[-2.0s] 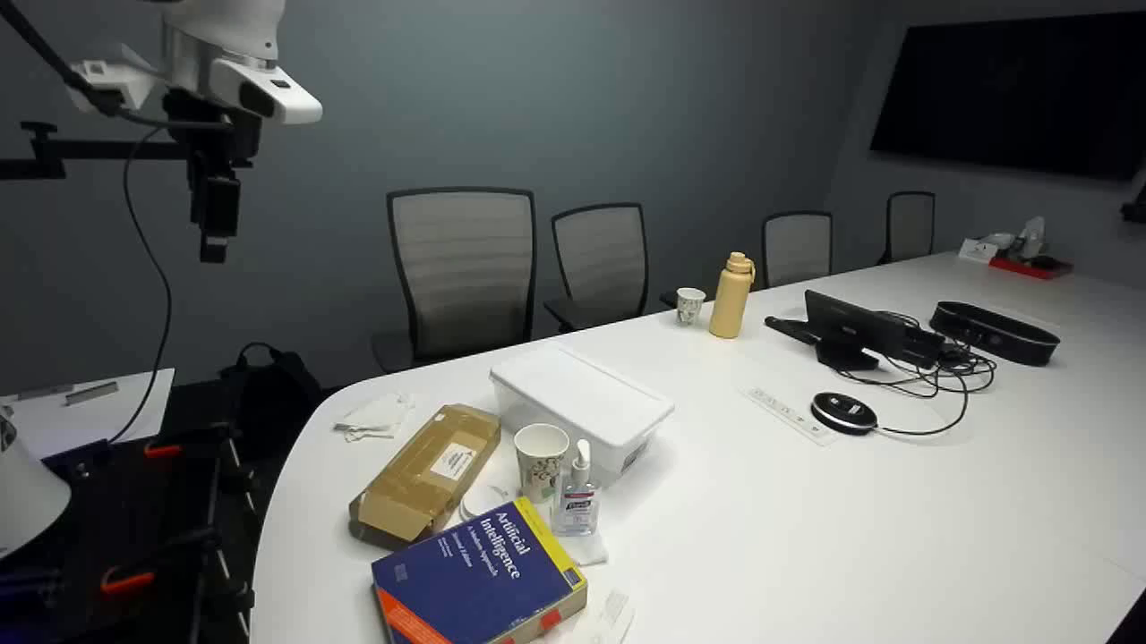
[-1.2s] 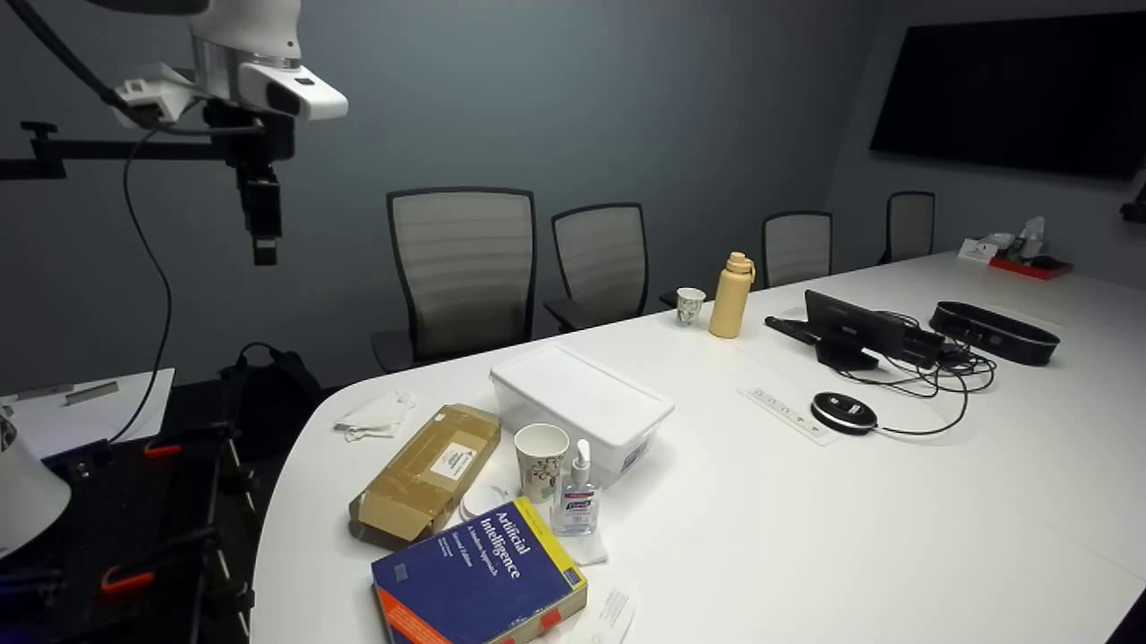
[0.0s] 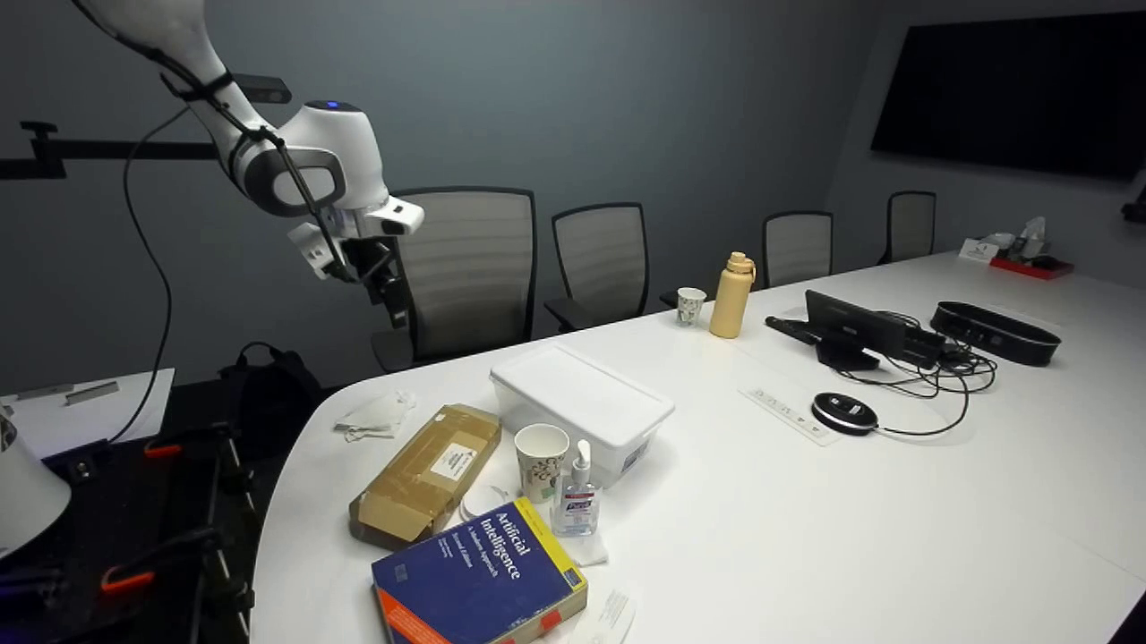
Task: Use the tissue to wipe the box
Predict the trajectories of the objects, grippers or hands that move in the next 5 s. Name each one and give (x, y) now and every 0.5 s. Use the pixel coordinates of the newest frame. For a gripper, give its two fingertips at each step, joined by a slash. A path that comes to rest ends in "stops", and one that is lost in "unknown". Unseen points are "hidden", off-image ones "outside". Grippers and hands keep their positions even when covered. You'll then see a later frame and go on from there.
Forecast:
white tissue: (374, 417) (374, 417) (374, 417) (374, 417) (374, 417) (374, 417) (374, 417) (374, 417) (375, 416) (384, 408) (423, 376)
gripper: (401, 325)/(380, 304) (394, 352)/(373, 329) (376, 382)/(355, 358) (361, 400)/(336, 378) (371, 403)/(344, 383) (382, 409)/(354, 390) (379, 417)/(351, 400) (375, 423)/(355, 411) (371, 418)/(368, 417) (379, 409)/(377, 408) (413, 382)/(411, 381)

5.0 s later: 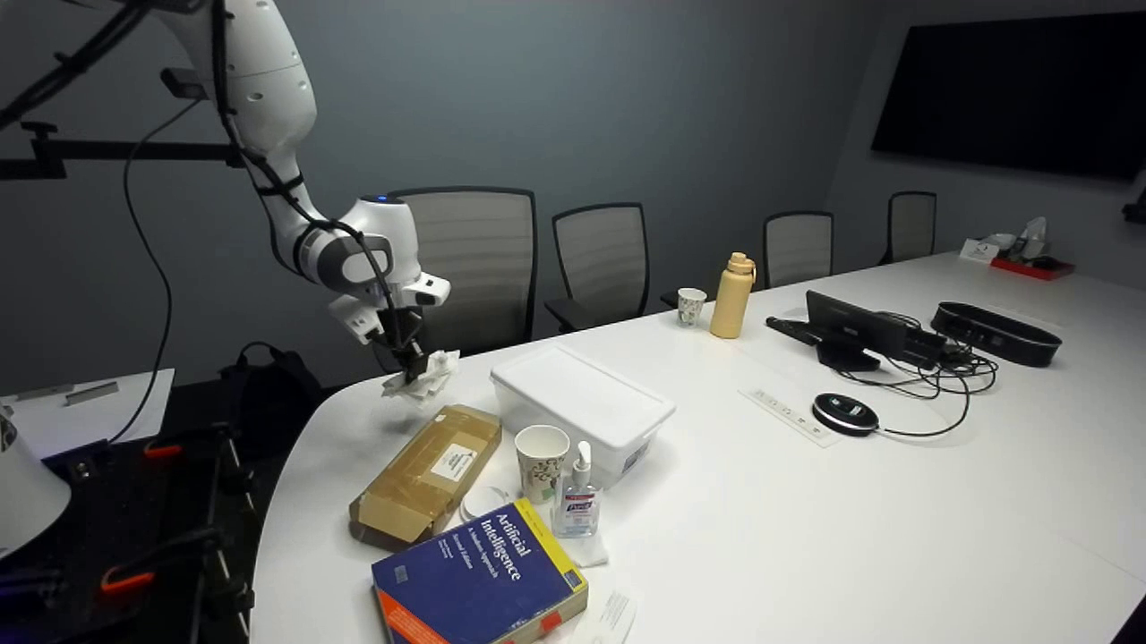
white tissue: (423, 376) (439, 392) (433, 399) (428, 412) (436, 419) (446, 425) (455, 431) (458, 448) (444, 449) (446, 440) (453, 435)
brown cardboard box: (426, 476) (426, 476) (426, 476) (426, 476) (426, 476) (426, 476) (426, 476) (424, 481) (412, 481) (408, 472) (406, 463)
gripper: (413, 382)/(411, 381) (433, 392)/(431, 390) (426, 401)/(425, 398) (418, 414)/(417, 411) (421, 416)/(420, 413) (428, 426)/(428, 423) (442, 437)/(441, 434) (445, 454)/(445, 451) (432, 457)/(431, 455) (426, 437)/(425, 434) (441, 438)/(441, 436)

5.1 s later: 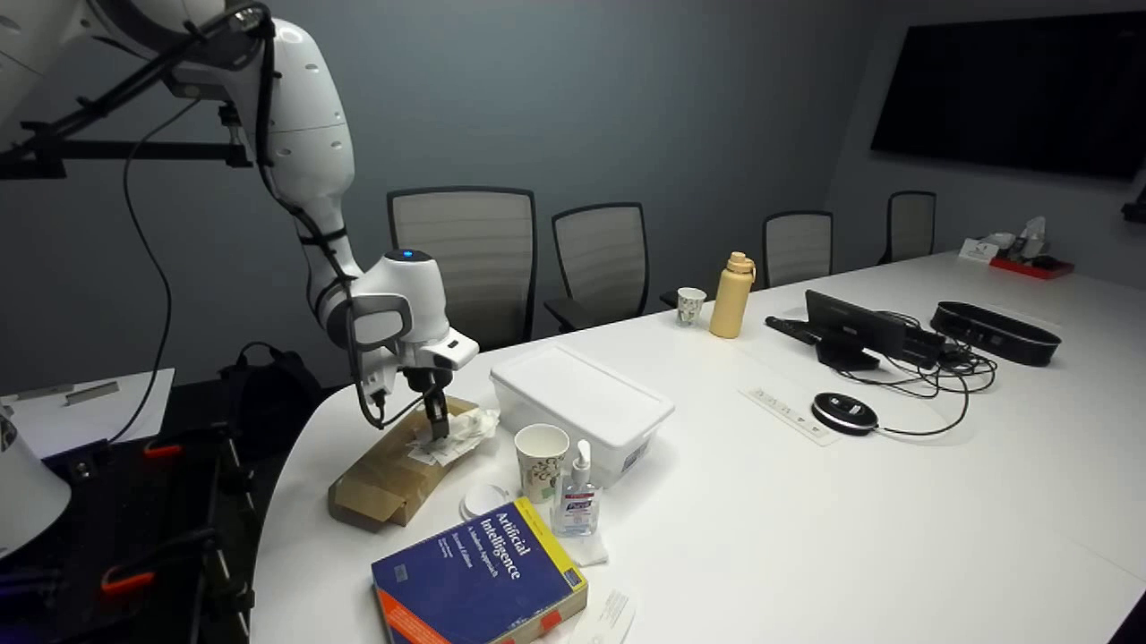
white tissue: (455, 437) (449, 440) (422, 432) (421, 417) (438, 417) (432, 418) (426, 420) (419, 406) (413, 376) (387, 379) (368, 402)
gripper: (443, 440)/(442, 437) (439, 444)/(438, 442) (411, 431)/(409, 429) (412, 419)/(410, 416) (429, 422)/(428, 419) (440, 426)/(438, 424) (417, 431)/(415, 429) (416, 414)/(415, 411) (408, 382)/(406, 380) (373, 376)/(371, 373) (360, 405)/(358, 402)

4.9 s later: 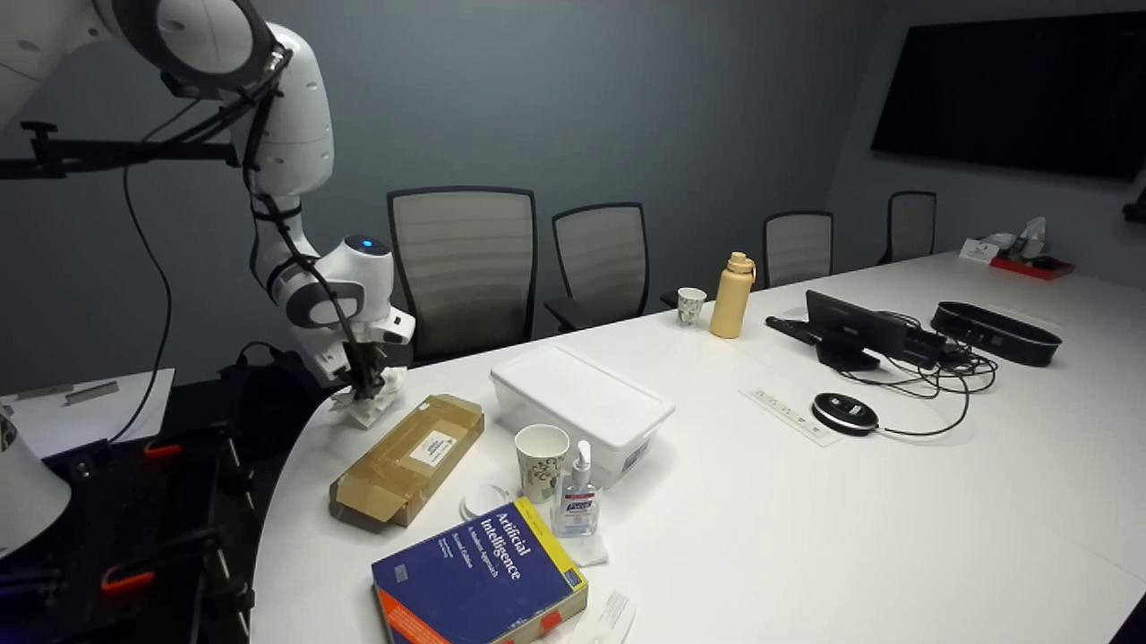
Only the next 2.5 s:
white tissue: (369, 399) (362, 422) stops
gripper: (362, 400)/(360, 397) (361, 421)/(355, 414) (381, 412)/(360, 392) (399, 396)/(374, 372) (410, 398)/(387, 374) (412, 401)/(393, 377)

